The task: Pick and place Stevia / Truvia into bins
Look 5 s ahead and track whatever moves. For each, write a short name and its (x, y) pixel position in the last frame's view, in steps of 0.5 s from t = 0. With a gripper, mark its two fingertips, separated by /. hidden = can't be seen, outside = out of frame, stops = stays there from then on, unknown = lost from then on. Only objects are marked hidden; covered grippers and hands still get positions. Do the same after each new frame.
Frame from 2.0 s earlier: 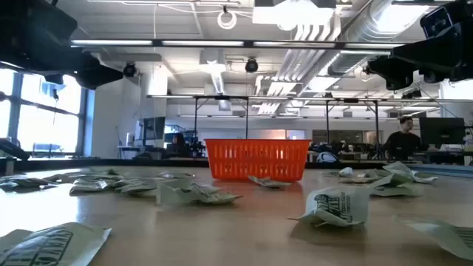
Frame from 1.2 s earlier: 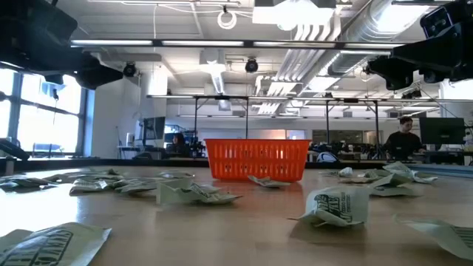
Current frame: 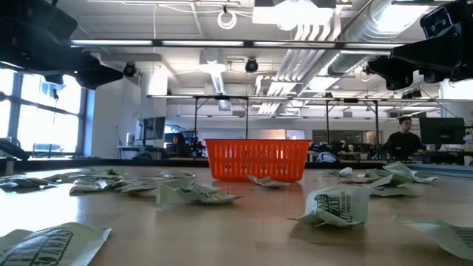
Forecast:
robot's left gripper: (123, 75)/(95, 62) (123, 75)/(95, 62) (123, 75)/(95, 62) (125, 68)/(99, 54) (124, 64)/(113, 16) (129, 38)/outside (128, 41)/outside (128, 38)/outside (129, 46)/(120, 4) (129, 48)/(121, 7) (129, 52)/(123, 11)
robot's right gripper: (394, 52)/(369, 66) (394, 53)/(369, 66) (394, 53)/(369, 66) (394, 53)/(369, 66) (394, 52)/(369, 66) (380, 50)/(363, 62) outside outside outside (378, 4)/(367, 36) (341, 86)/(356, 107)

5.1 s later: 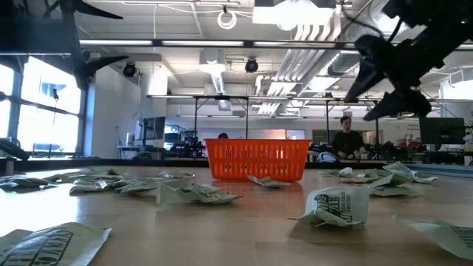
Stevia packet: (341, 173) (342, 173) (344, 173) (346, 162) (335, 145) (274, 99) (278, 171) stops
robot's left gripper: (129, 56)/(124, 16) (129, 60)/(125, 20) (129, 61)/(125, 20) (129, 62)/(126, 22) (129, 63)/(126, 23) (129, 68)/(127, 28) (129, 68)/(127, 29) (129, 70)/(125, 28) (149, 90)/(155, 60) (176, 122)/(174, 111) (183, 154)/(177, 153)
robot's right gripper: (345, 105)/(362, 122) (338, 155)/(358, 162) (332, 177)/(344, 179) (337, 179)/(338, 179) (316, 139)/(316, 139) (272, 100)/(273, 103) (265, 90)/(268, 94) (272, 90)/(279, 97) (289, 101)/(298, 108) (307, 110)/(315, 115) (310, 111)/(318, 114)

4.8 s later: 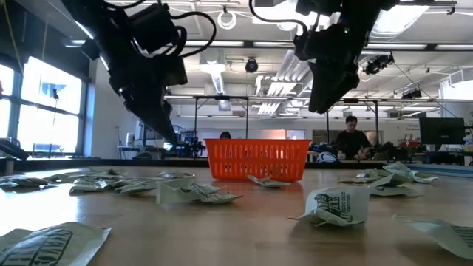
Stevia packet: (176, 174) (176, 174) (176, 174) (177, 174) (193, 142) (227, 118) (236, 170) stops
robot's left gripper: (178, 144)/(174, 139) (188, 157)/(182, 158) (181, 172)/(172, 173) (180, 175)/(174, 177) (191, 150)/(191, 150) (233, 117)/(233, 116) (248, 123)/(250, 117) (170, 125)/(171, 120) (153, 125)/(155, 121) (143, 134)/(147, 131) (143, 134)/(148, 130)
robot's right gripper: (311, 111)/(318, 114) (310, 111)/(317, 113) (309, 110)/(317, 113) (309, 110)/(317, 113) (308, 107)/(317, 108) (340, 114)/(348, 111) (335, 123)/(343, 121) (355, 147)/(350, 145) (356, 171)/(344, 170) (373, 191)/(354, 186) (366, 192)/(363, 192)

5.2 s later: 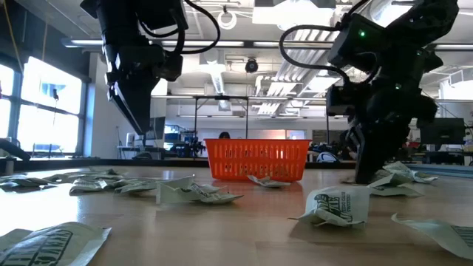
Stevia packet: (359, 180) (310, 143) (265, 131) (248, 169) stops
Stevia packet: (108, 171) (108, 171) (108, 171) (108, 171) (108, 171) (108, 171) (108, 171) (109, 171) (146, 146) (214, 117) (247, 138)
robot's left gripper: (143, 134)/(148, 130) (137, 133)/(140, 129) (117, 132)/(122, 129) (108, 132)/(117, 134) (103, 152)/(110, 155) (115, 153)/(126, 156) (102, 166)/(111, 167) (107, 173)/(116, 175) (134, 161)/(136, 161) (235, 99)/(237, 97) (247, 131)/(258, 119)
robot's right gripper: (355, 183)/(355, 184) (303, 117)/(303, 118) (256, 128)/(256, 129) (264, 118)/(271, 122) (300, 112)/(308, 114) (299, 109)/(307, 110) (300, 110)/(308, 113) (299, 110)/(309, 113) (308, 101)/(316, 102) (350, 104)/(356, 102) (408, 141)/(415, 137)

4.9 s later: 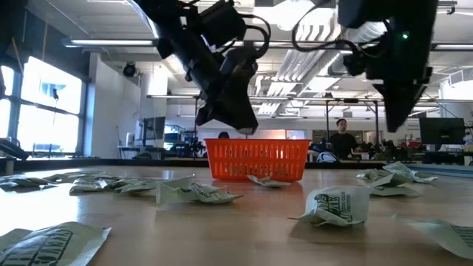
Stevia packet: (245, 130) (251, 168) stops
Stevia packet: (421, 178) (421, 178) (423, 177) (398, 167) (289, 112) (276, 167) stops
Stevia packet: (83, 174) (83, 174) (83, 174) (83, 174) (83, 174) (83, 174) (82, 174) (83, 173) (99, 172) (199, 116) (243, 150)
robot's left gripper: (250, 133)/(258, 125) (238, 105)/(254, 85) (235, 83)/(248, 64) (198, 55)/(205, 41) (152, 49)/(159, 40) (106, 105)/(110, 104) (89, 158)/(92, 160) (80, 174)/(80, 178) (95, 175)/(95, 175) (210, 107)/(211, 105) (249, 129)/(255, 123)
robot's right gripper: (394, 133)/(399, 129) (421, 175)/(444, 178) (412, 189)/(432, 188) (390, 164)/(392, 165) (278, 112)/(282, 117) (272, 110)/(283, 115) (302, 117)/(311, 119) (306, 118)/(314, 119) (308, 110)/(316, 111) (346, 72)/(358, 71) (369, 91)/(379, 88)

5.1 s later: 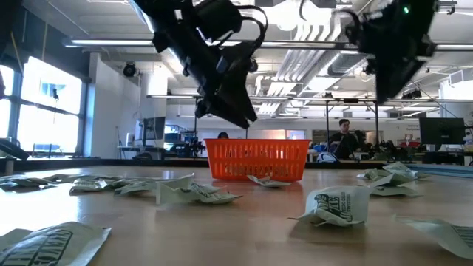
Stevia packet: (373, 174) (373, 174) (373, 174) (369, 174) (364, 173) (313, 155) (274, 135) (278, 113) (271, 110) (260, 104) (253, 100)
robot's left gripper: (247, 128)/(256, 119) (205, 97)/(217, 82) (191, 86)/(201, 77) (188, 87)/(197, 79) (188, 87)/(196, 79) (165, 94)/(172, 89) (154, 95)/(161, 92) (164, 94)/(172, 91) (167, 93)/(176, 90) (177, 91)/(187, 86) (230, 69)/(237, 50)
robot's right gripper: (384, 107)/(393, 103) (369, 162)/(391, 164) (356, 168)/(378, 170) (363, 179)/(385, 179) (359, 175)/(360, 176) (264, 105)/(264, 105) (262, 128)/(273, 136) (274, 117)/(280, 118) (268, 115)/(269, 116) (265, 115)/(269, 118) (252, 102)/(255, 105)

